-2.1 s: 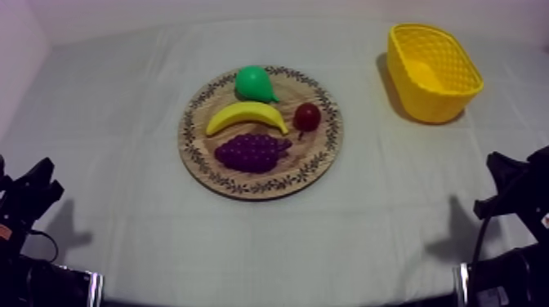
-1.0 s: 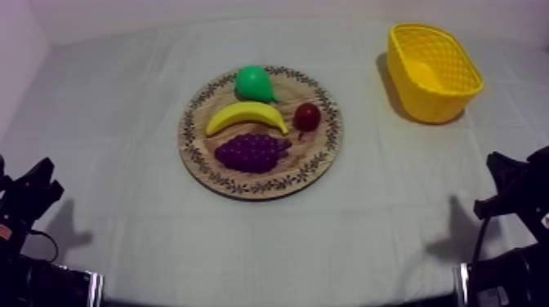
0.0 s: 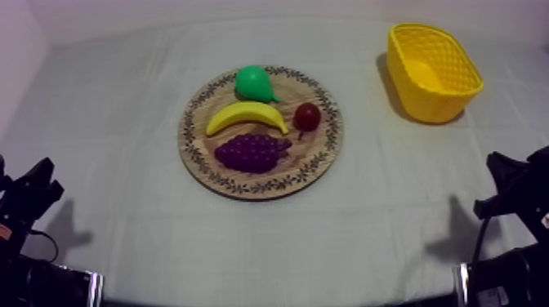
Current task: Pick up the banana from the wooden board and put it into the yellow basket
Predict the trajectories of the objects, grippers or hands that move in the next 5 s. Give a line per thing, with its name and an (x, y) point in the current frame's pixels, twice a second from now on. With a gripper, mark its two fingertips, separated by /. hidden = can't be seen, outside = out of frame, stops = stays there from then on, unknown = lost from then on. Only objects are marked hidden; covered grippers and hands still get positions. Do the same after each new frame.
robot's right gripper: (491, 157)/(492, 157) (490, 157)/(491, 157) (497, 147)/(497, 147) (524, 81)/(525, 81) outside outside outside outside outside (262, 19)/outside (266, 39)/outside

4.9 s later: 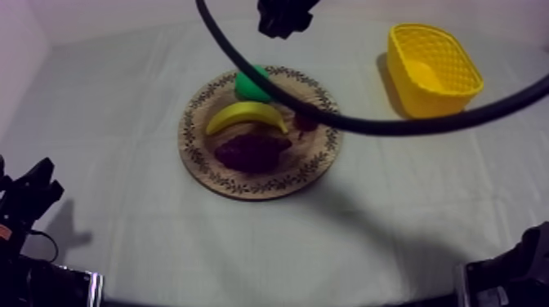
yellow banana: (247, 116) (247, 116) (247, 116) (247, 116) (246, 113) (244, 107) (248, 85) (310, 20) (399, 2) (438, 14) (442, 44)
robot's right gripper: (266, 33)/outside (259, 52)/(275, 7) (247, 80)/(259, 40) (238, 115)/(247, 80) (241, 128)/(249, 95) (243, 124)/(247, 106) (246, 98)/(250, 82) outside outside outside (450, 46)/(463, 44)

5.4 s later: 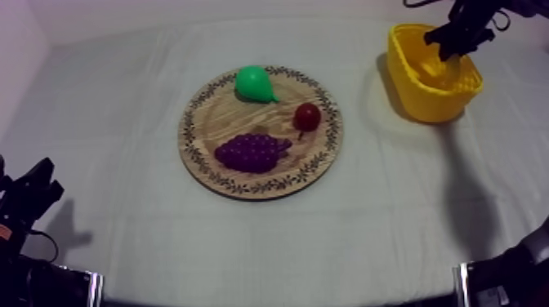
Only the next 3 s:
yellow banana: (446, 67) (435, 74) (428, 78) stops
robot's right gripper: (438, 58)/(451, 56) (439, 57)/(456, 54) (467, 38)/(468, 38) (489, 82)/(489, 82) (485, 153)/(486, 153) (495, 157)/(496, 157) (496, 157)/(496, 157)

